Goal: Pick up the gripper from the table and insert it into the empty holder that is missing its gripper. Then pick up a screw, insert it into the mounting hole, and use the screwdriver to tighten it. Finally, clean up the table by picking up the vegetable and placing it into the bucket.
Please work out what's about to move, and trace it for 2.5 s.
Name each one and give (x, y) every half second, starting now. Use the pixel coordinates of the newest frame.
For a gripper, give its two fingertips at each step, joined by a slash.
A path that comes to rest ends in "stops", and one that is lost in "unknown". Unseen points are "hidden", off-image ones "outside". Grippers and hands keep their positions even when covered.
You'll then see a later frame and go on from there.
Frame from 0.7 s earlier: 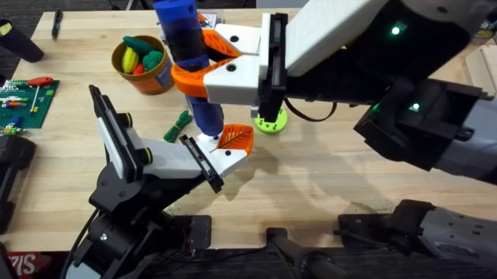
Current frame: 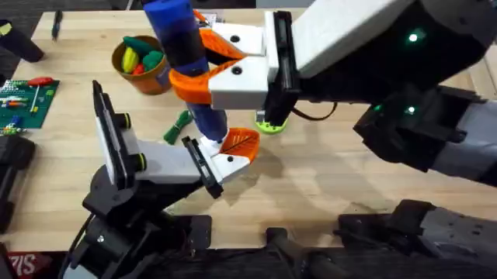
blue electric screwdriver: (190, 66) (210, 52) (230, 38) (249, 25) (269, 38) (284, 49)
right gripper: (170, 74)/(182, 39) outside outside outside outside (271, 12)/(273, 3)

